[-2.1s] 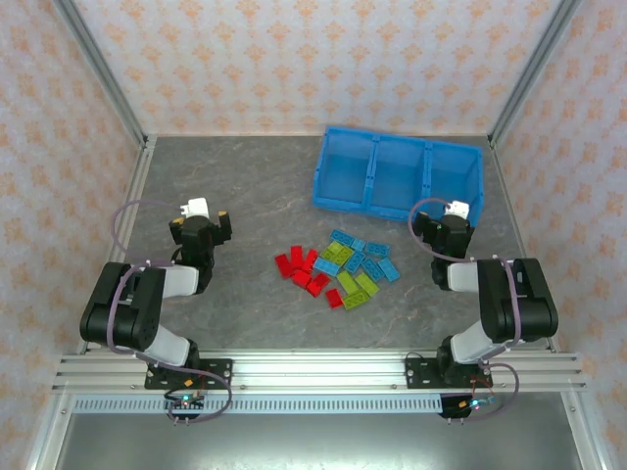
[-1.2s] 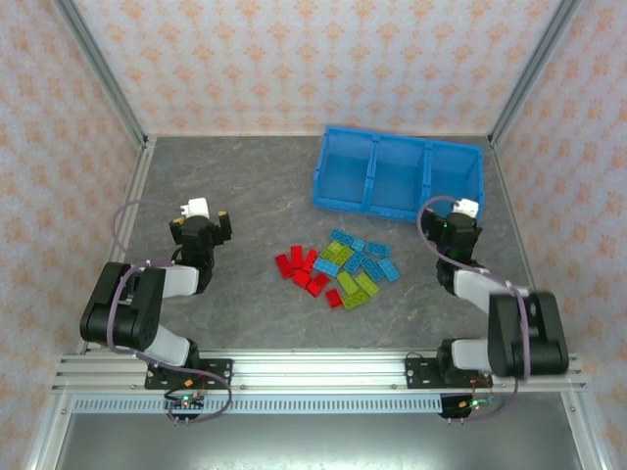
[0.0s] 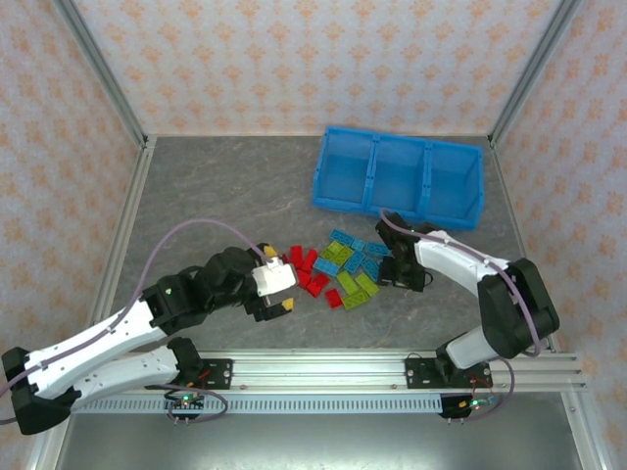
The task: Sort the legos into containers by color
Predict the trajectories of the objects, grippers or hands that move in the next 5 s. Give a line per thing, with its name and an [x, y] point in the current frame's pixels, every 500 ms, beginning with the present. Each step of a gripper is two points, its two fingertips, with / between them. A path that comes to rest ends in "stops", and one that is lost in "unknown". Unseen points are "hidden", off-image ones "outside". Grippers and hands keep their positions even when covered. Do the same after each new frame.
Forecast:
blue lego brick: hidden [388, 271] [394, 267] [421, 228] [447, 191] [449, 195] [450, 197] [450, 197] [450, 197] [450, 197] hidden
green lego brick: [355, 299] [355, 299] [355, 299] [355, 299] [355, 299] [355, 299] [356, 300] [359, 303] [362, 305] hidden [394, 175]
blue lego brick: [372, 269] [362, 262] [361, 261] [361, 261] [361, 261] [361, 261] hidden hidden hidden [361, 261] [361, 261]
robot's left gripper: [276, 257]/[291, 297] [269, 255]/[284, 295] [275, 262]/[287, 303] [272, 259]/[285, 299] [267, 257]/[281, 297] stops
robot's right gripper: [387, 283]/[409, 287] [377, 270]/[399, 271] [387, 269]/[398, 271] [454, 189]/[461, 194] [446, 172]/[461, 183] [416, 206]/[435, 218] [355, 282]/[377, 289] [349, 291]/[371, 303] [366, 295]/[372, 298] [401, 207]/[408, 209] [394, 167]/[405, 170]

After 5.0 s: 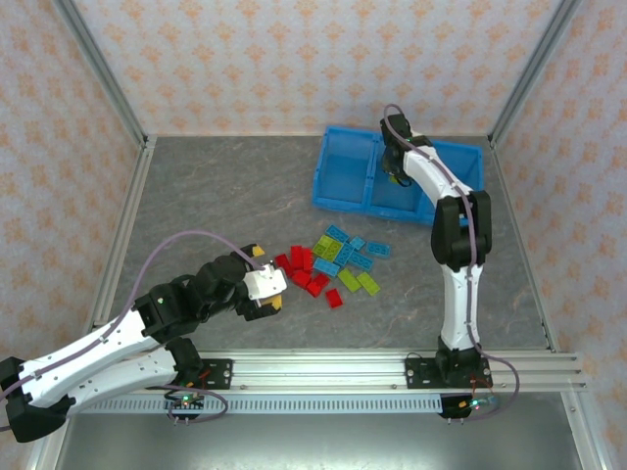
robot's left gripper: [263, 255]/[278, 294] [263, 250]/[283, 287] [252, 227]/[289, 246] [264, 260]/[286, 255] [276, 265]/[290, 261] [274, 269]/[285, 265] [302, 226]/[312, 225] [333, 162]/[344, 163] [330, 168]/[346, 170] [273, 217]/[293, 230] [248, 236]/[277, 268]
robot's right gripper: [395, 167]/[405, 170] [393, 172]/[408, 178] [350, 232]/[379, 237] [356, 250]/[389, 255] [360, 252]/[395, 257] [354, 252]/[388, 257] [361, 247]/[395, 255] [384, 243]/[418, 255] [382, 247]/[419, 259] [368, 242]/[402, 252] [365, 245]/[394, 253]

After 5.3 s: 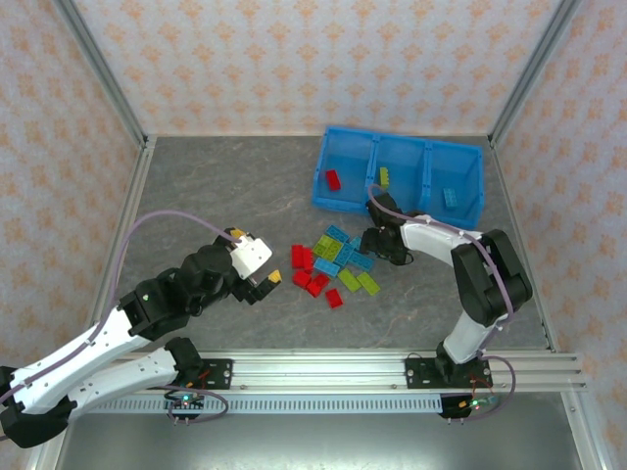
blue lego brick: hidden hidden [446, 188] [439, 199] stops
green lego brick: [368, 283] [368, 283] [368, 283] [368, 283] [368, 283] [368, 283] [371, 282] [383, 247] hidden hidden [403, 180]
blue lego brick: [326, 266] [326, 266] [326, 266] [326, 266] [326, 266] [326, 266] [322, 256] [322, 254] [322, 254] hidden hidden
robot's left gripper: [247, 237]/[275, 270] [250, 240]/[277, 274] [250, 240]/[277, 274] [250, 240]/[277, 274] [255, 242]/[280, 277] [254, 242]/[279, 277] [255, 244]/[280, 279] [256, 244]/[281, 280] [255, 244]/[280, 279] [258, 246]/[283, 276] [302, 234]/[328, 247]
robot's right gripper: [369, 249]/[392, 255] [398, 220]/[418, 228] [447, 179]/[461, 193] [446, 170]/[468, 193] [374, 280]/[401, 283] [367, 290]/[389, 288] [365, 289]/[378, 287] [380, 257]/[390, 258] [395, 179]/[406, 183] [395, 178]/[414, 186] [383, 251]/[409, 259]

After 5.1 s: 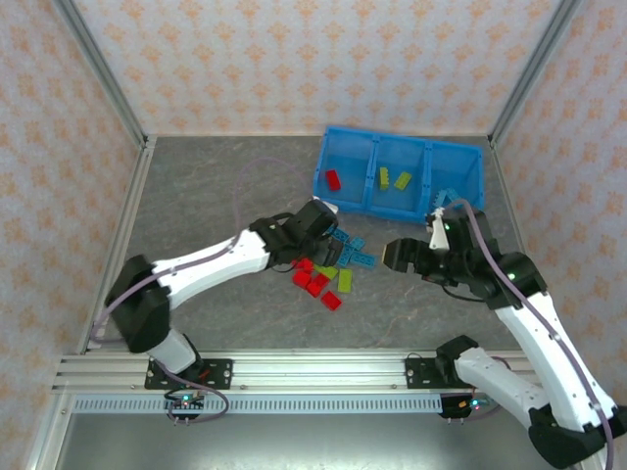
blue lego brick: hidden hidden hidden [337, 238] [356, 241] [375, 233] [417, 207] [458, 180] stops
red lego brick: [297, 257] [297, 257] [297, 257] [297, 257] [297, 257] [297, 257] [297, 257] [297, 257] [297, 257] [297, 257] [305, 240]
robot's left gripper: [308, 235]/[333, 247] [314, 248]/[333, 257] [317, 256]/[324, 261] [330, 237]/[336, 243] [353, 245]/[357, 252] [349, 232]/[363, 256] [290, 232]/[324, 248] [268, 250]/[301, 254] [286, 247]/[306, 245] [295, 251]/[304, 250] [289, 255]/[305, 255]
robot's right gripper: [387, 255]/[414, 263] [394, 260]/[423, 270] [396, 257]/[424, 269] [381, 231]/[403, 250] [360, 233]/[370, 244] [364, 232]/[366, 235] [464, 173]/[468, 178] [458, 166]/[472, 181] [395, 220]/[418, 232] [386, 254]/[410, 266] [385, 253]/[410, 266]

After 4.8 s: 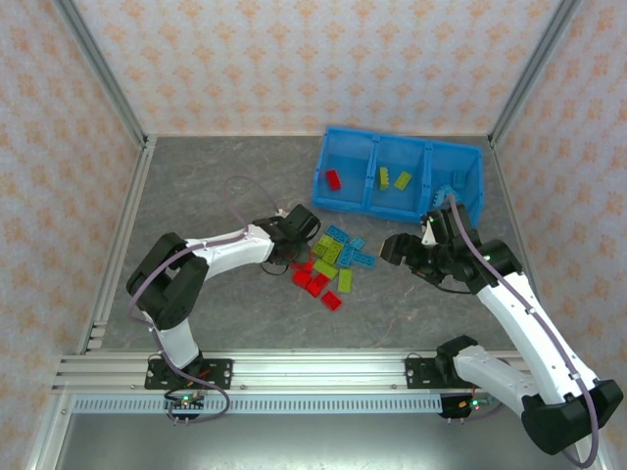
red lego brick: [297, 257] [317, 215] [338, 173] [342, 172] [341, 182] [341, 192] stops
blue lego brick: [362, 258] [365, 259] [367, 259] [367, 259] [367, 259] [367, 259] [367, 259] hidden [378, 273] hidden hidden
robot's left gripper: [290, 254]/[300, 253] [288, 257]/[297, 257] [323, 196]/[331, 197] [334, 169]/[348, 171] [322, 181]/[341, 189] [231, 234]/[255, 252] [230, 239]/[255, 260] [229, 241]/[255, 263] stops
robot's right gripper: [385, 253]/[410, 265] [385, 253]/[410, 266] [375, 248]/[397, 261] [381, 249]/[404, 261] [373, 252]/[400, 263] [345, 240]/[372, 246] [362, 259]/[390, 264] [357, 255]/[376, 261] [369, 265]/[383, 271] [368, 265]/[397, 266] [366, 280]/[382, 275]

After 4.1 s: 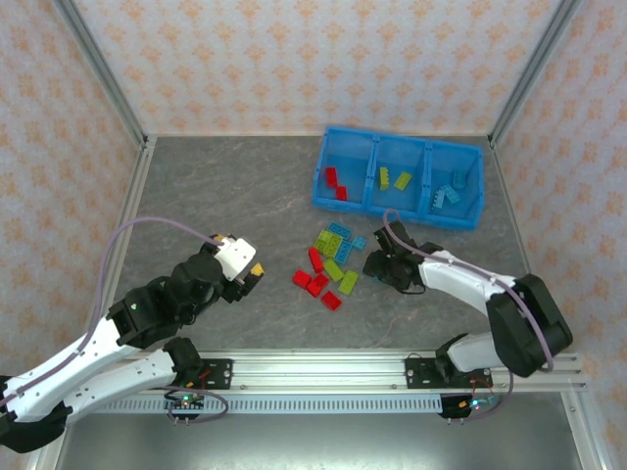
blue lego brick: [378, 273] hidden hidden hidden hidden [441, 169] stops
robot's left gripper: [231, 241]/[257, 263] [231, 241]/[257, 263] [232, 243]/[258, 265] [240, 249]/[267, 281] [245, 250]/[272, 283] [238, 235]/[272, 252] [291, 258]/[312, 255] [306, 260]/[323, 258] [310, 256]/[316, 255] [332, 164]/[338, 162] [337, 165]/[351, 164]
robot's right gripper: [371, 269]/[389, 276] [366, 271]/[395, 269] [366, 280]/[379, 276] [409, 239]/[418, 243] [440, 185]/[453, 195] [414, 197]/[435, 212] [366, 263]/[391, 271] [372, 268]/[399, 276] [372, 267]/[399, 276] [376, 262]/[403, 272] [389, 260]/[417, 272]

